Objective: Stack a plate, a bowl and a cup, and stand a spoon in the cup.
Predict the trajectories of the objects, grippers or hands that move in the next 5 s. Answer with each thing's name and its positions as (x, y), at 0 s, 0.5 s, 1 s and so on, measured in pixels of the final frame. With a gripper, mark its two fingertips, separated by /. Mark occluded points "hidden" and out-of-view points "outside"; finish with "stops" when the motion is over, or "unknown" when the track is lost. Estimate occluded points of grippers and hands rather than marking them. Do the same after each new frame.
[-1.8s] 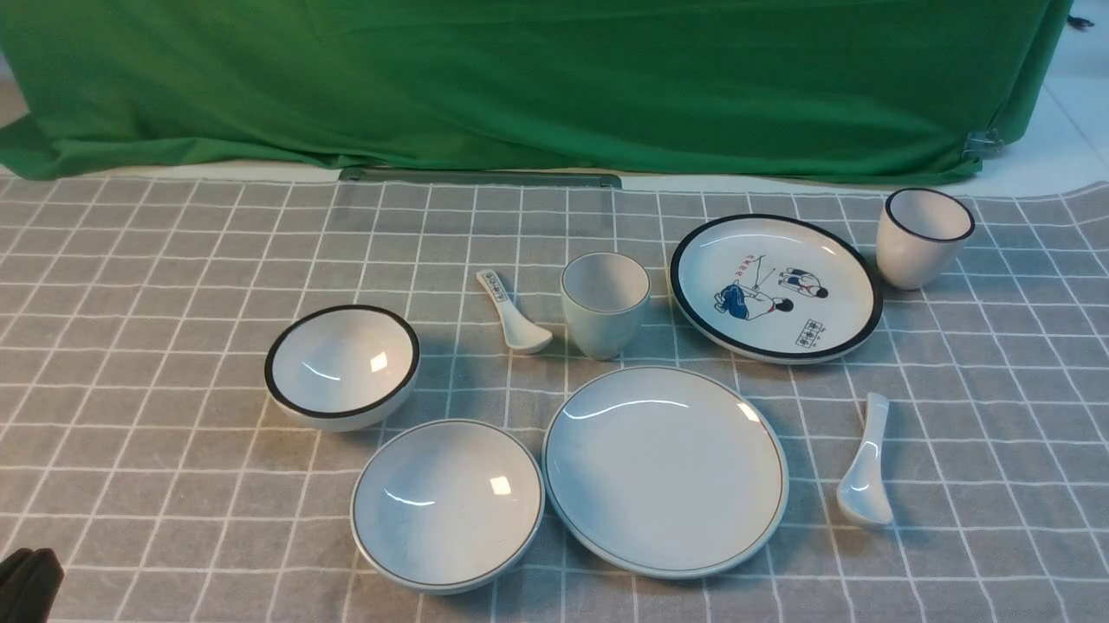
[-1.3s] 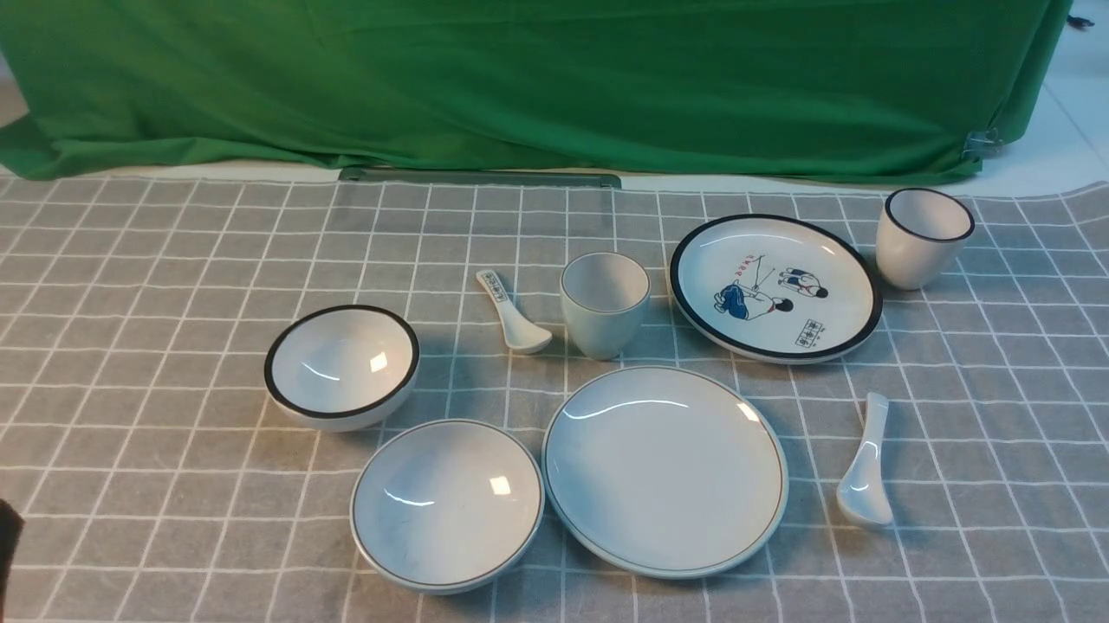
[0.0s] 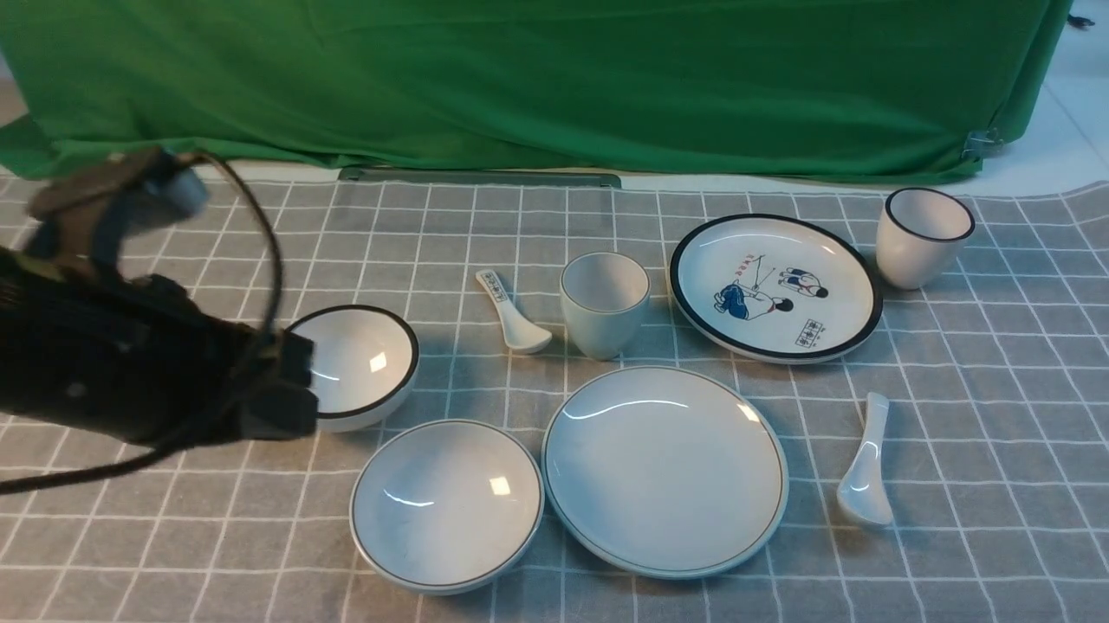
white bowl with thin rim line: (447, 505) (447, 505) (446, 505) (474, 497) (636, 456) (667, 457) stops
white cup with thin rim line: (605, 305) (605, 305) (605, 305) (605, 305) (605, 305) (605, 305) (605, 305) (605, 305) (611, 273) (622, 220) (664, 414)
robot's left gripper: (296, 414)/(298, 414) (376, 505)/(383, 506) (335, 507)/(400, 514) (375, 445)/(378, 445) (584, 425)/(587, 426) (594, 440)/(597, 441) (562, 350)/(620, 358) (528, 247)/(586, 242) (555, 280)/(585, 279) (578, 195)/(582, 195) (627, 379)/(631, 380)
robot's right gripper: outside (1022, 579)/(1025, 577) (933, 547)/(936, 546) (961, 547)/(964, 545) outside outside outside outside outside outside outside

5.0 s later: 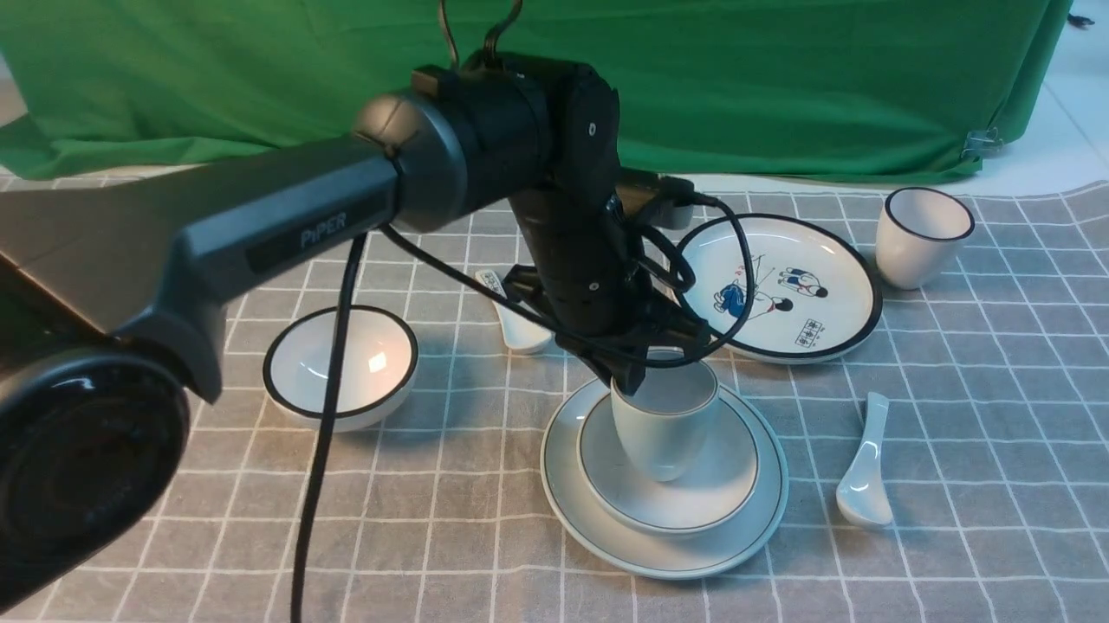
plain white ceramic spoon: (866, 462) (866, 462) (866, 462) (866, 462) (866, 462) (886, 450) (829, 365) (684, 294) (658, 362) (655, 382) (655, 382)
robot's left gripper: (627, 379)/(631, 380) (625, 375)/(643, 382) (610, 348)/(667, 367) (535, 224)/(536, 225) (388, 398)/(390, 398) (355, 388)/(357, 389) (337, 375)/(339, 376) (326, 362)/(327, 363) (325, 361)/(327, 362) (322, 366)/(324, 367) (197, 358)/(199, 358)
robot's right gripper: outside outside outside (1000, 418)/(1026, 418) (854, 398)/(914, 399) (833, 417)/(854, 415) (794, 201)/(817, 196) (642, 222)/(668, 212) (619, 284)/(643, 273) (626, 311)/(666, 288) outside

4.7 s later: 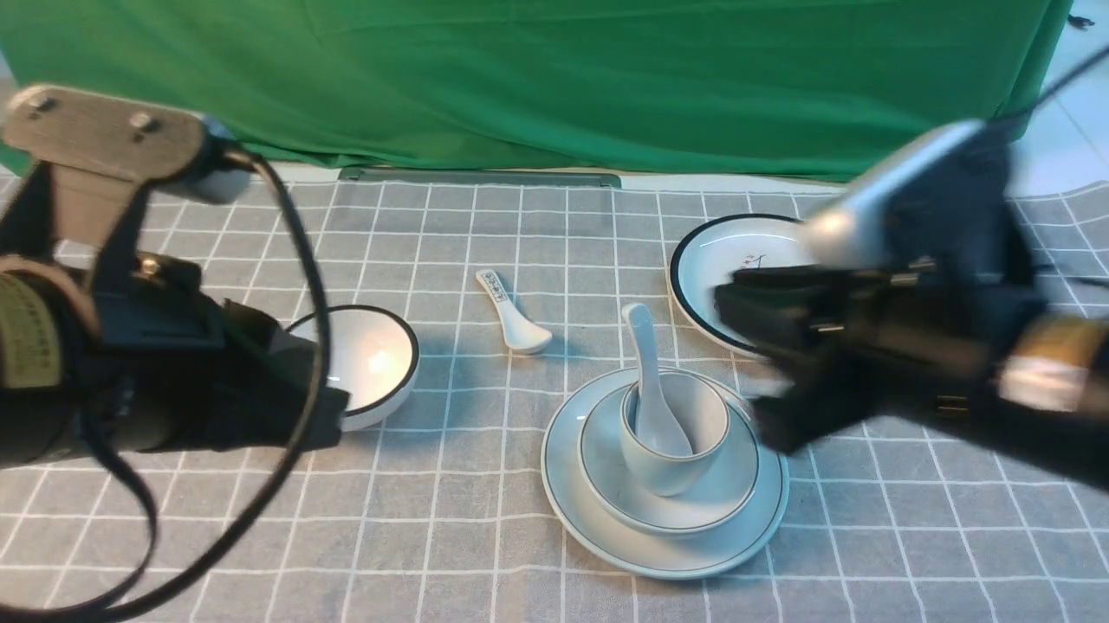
robot's left gripper: (301, 357)/(302, 357) (128, 436)/(130, 436) (106, 474)/(108, 475) (106, 473)/(108, 474) (52, 509)/(54, 510) (49, 566)/(52, 566) stops
robot's right gripper: (719, 284)/(739, 270) outside outside outside outside outside outside outside outside stops

